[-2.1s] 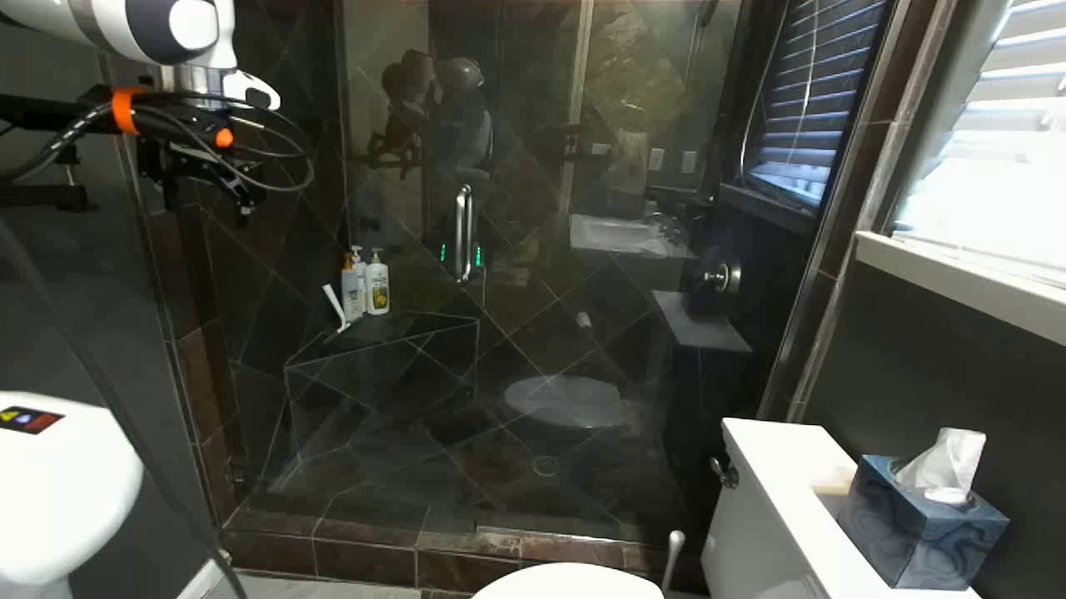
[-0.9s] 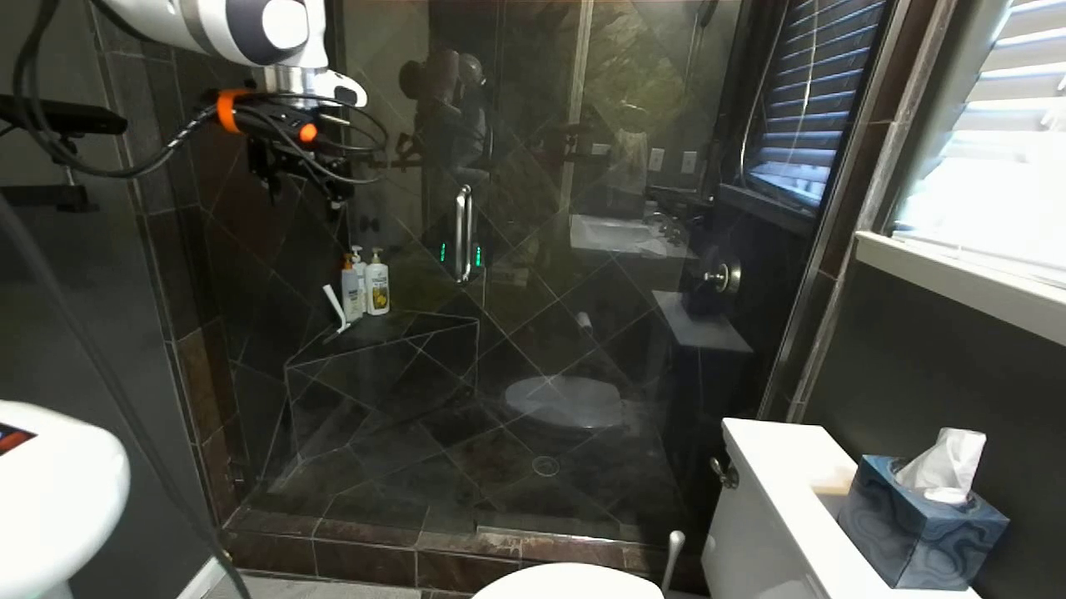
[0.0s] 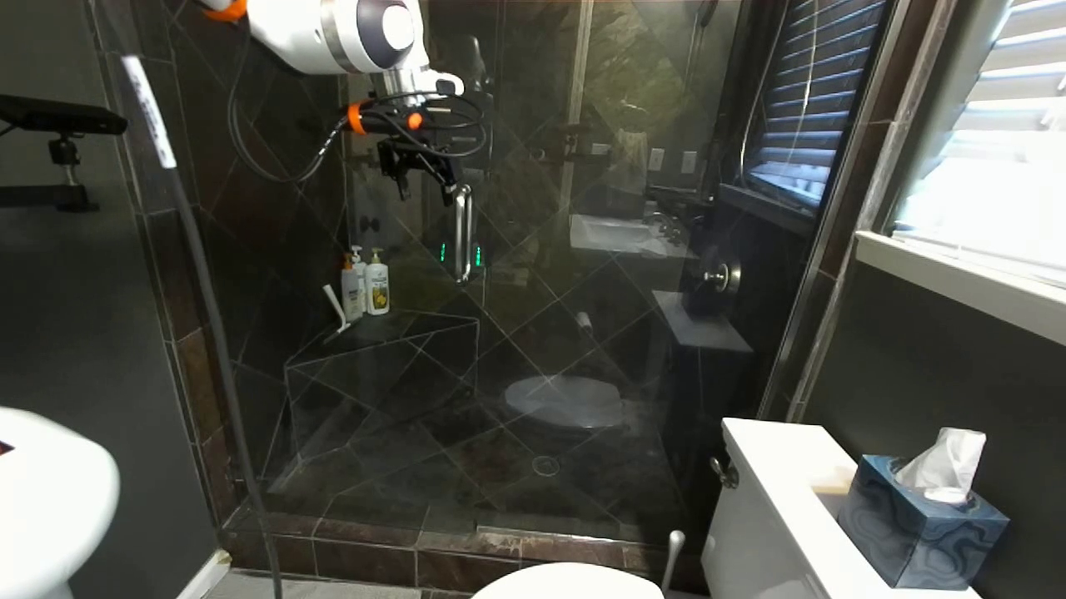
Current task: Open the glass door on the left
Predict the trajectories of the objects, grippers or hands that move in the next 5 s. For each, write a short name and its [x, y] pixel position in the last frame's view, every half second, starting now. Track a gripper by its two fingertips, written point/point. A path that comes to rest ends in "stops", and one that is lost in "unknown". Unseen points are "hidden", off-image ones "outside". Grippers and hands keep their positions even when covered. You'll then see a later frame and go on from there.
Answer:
glass shower door with metal handle: [345, 253] [345, 253] [345, 253] [345, 253] [345, 253] [345, 253] [344, 254] [342, 259] [335, 266] [329, 273] [324, 277]
gripper: [447, 205]/[407, 199] [460, 202]/[423, 196] [465, 208]/[426, 205] [465, 205]/[424, 200] [477, 204]/[440, 201] [471, 209]/[454, 208] [464, 209]/[454, 208] [456, 213]/[447, 212] [439, 219]/[431, 217] [416, 225]/[408, 223] [403, 228]/[395, 225]

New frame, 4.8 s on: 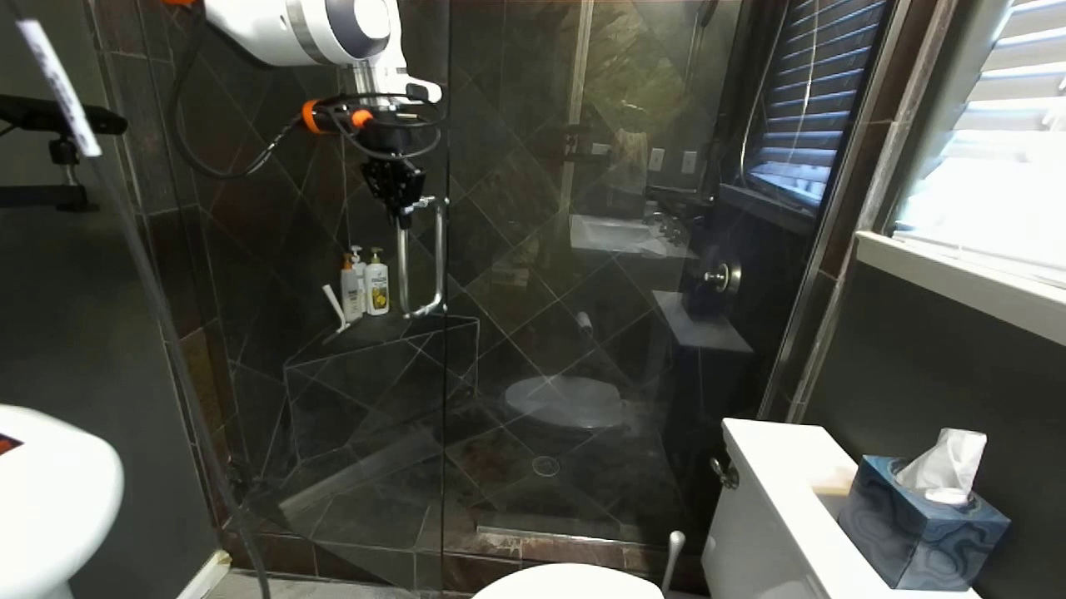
glass shower door with metal handle: [325, 276] [323, 277] [321, 279] [320, 280] [319, 280] [313, 282] [301, 285] [288, 287] [288, 285] [310, 277] [331, 270]
gripper: [406, 227]/[399, 225] [398, 228]/[391, 226] [395, 229]/[388, 226] [392, 229]/[386, 226] [393, 229]/[386, 227] [377, 231]/[371, 229] [341, 237]/[336, 234] [300, 241]/[296, 238] [264, 250]/[259, 242] [238, 254]/[230, 236] [286, 240]/[253, 233]

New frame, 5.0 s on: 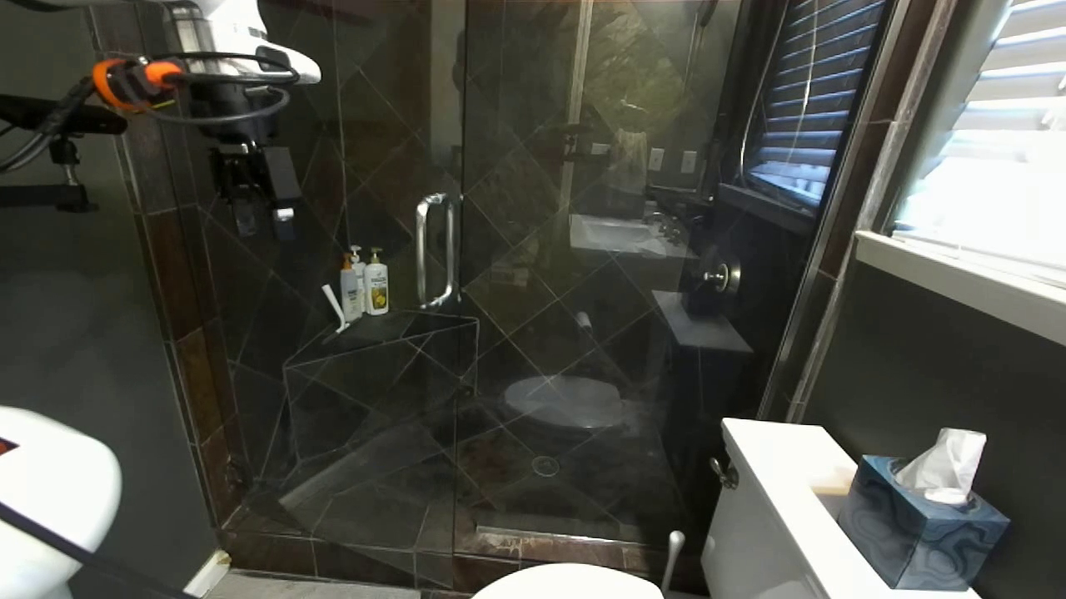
glass shower door with metal handle: [331, 270] [344, 253] [351, 244] [348, 249] stops
gripper: [286, 240]/[253, 233] [327, 225]/[266, 220] stops

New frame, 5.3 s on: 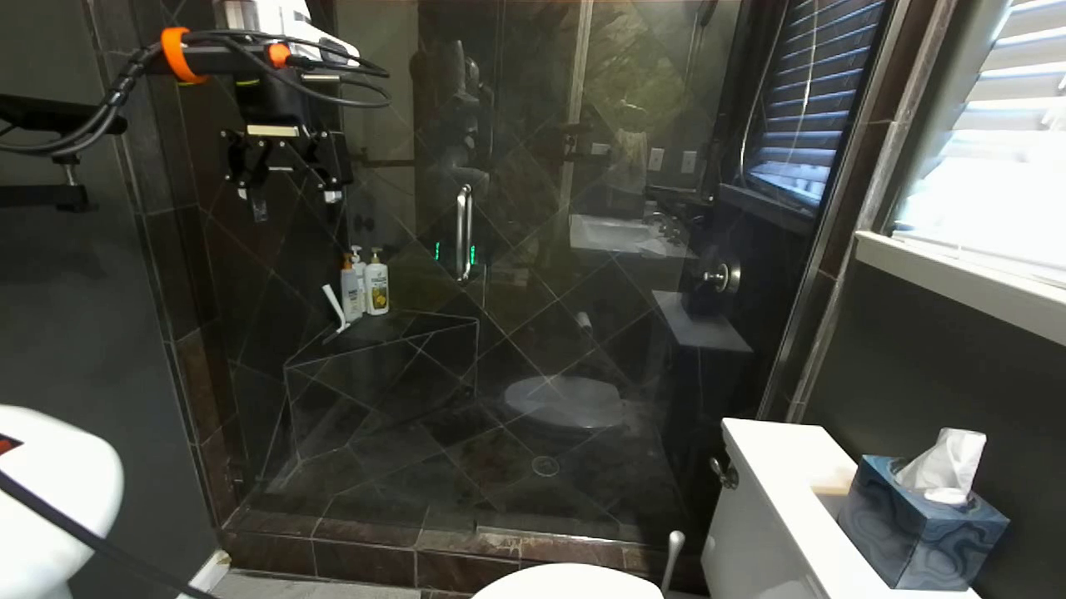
gripper: [330, 222]/[267, 219] [332, 222]/[269, 219] [393, 216]/[337, 211] [442, 209]/[397, 203] [465, 201]/[423, 196] [481, 205]/[442, 201] [472, 209]/[450, 207] [466, 207]/[457, 206] [465, 208]/[456, 207] [459, 211]/[450, 210] [448, 216]/[439, 214]

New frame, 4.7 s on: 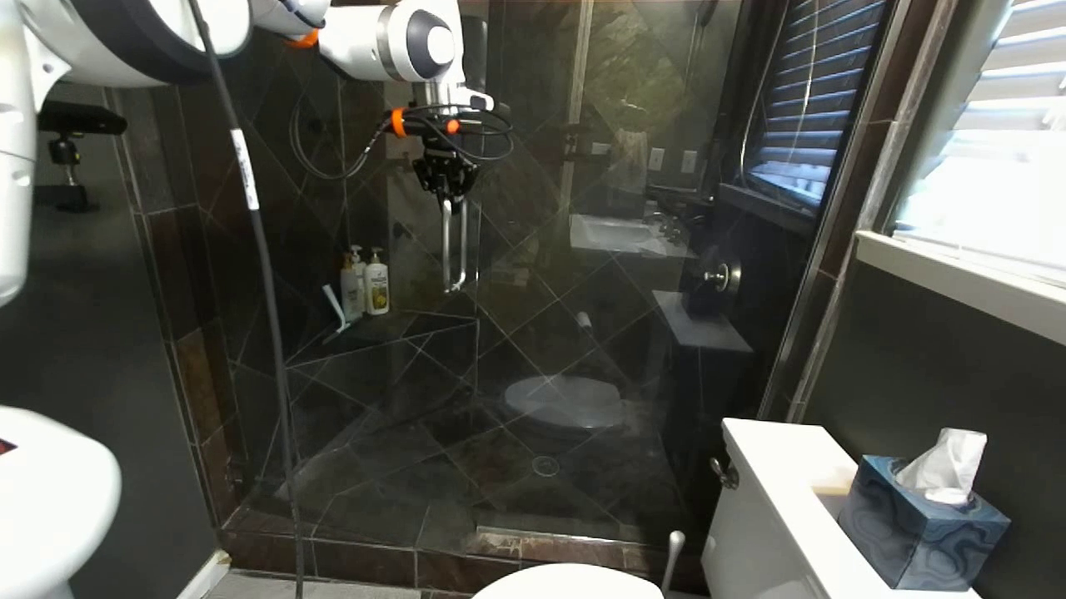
glass shower door with metal handle: [341, 260] [334, 267] [323, 276] [301, 284] [272, 288] [261, 289] [261, 289] [260, 289] [256, 290] [247, 291] [246, 291]
gripper: [455, 213]/[446, 212] [440, 219]/[431, 217] [411, 226]/[403, 224] [360, 235]/[354, 232] [281, 243]/[279, 239] [259, 246]/[258, 241] [259, 246]/[258, 242] [262, 245]/[261, 241] [251, 246]/[251, 242] [225, 248]/[226, 244] [164, 259]/[170, 251]

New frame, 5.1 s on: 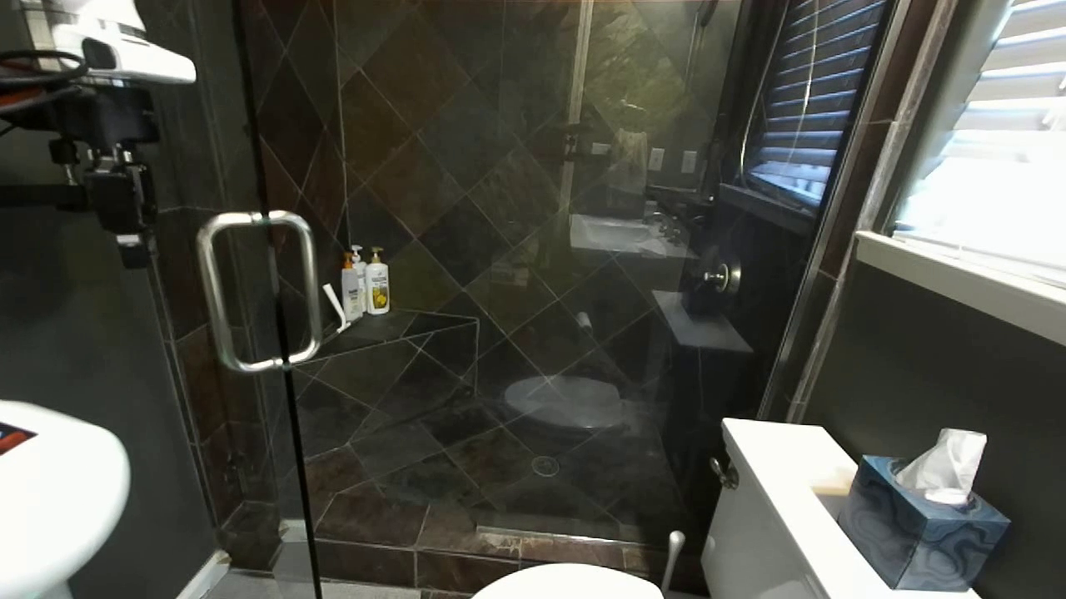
glass shower door with metal handle: [247, 291] [265, 289] [286, 288] [316, 278] [334, 265] [346, 250] stops
gripper: [148, 262]/[155, 252] [106, 259]/[120, 244] [167, 239]/[144, 236] [249, 230]/[181, 235] [312, 181]/[239, 196] [316, 171]/[245, 186] stops

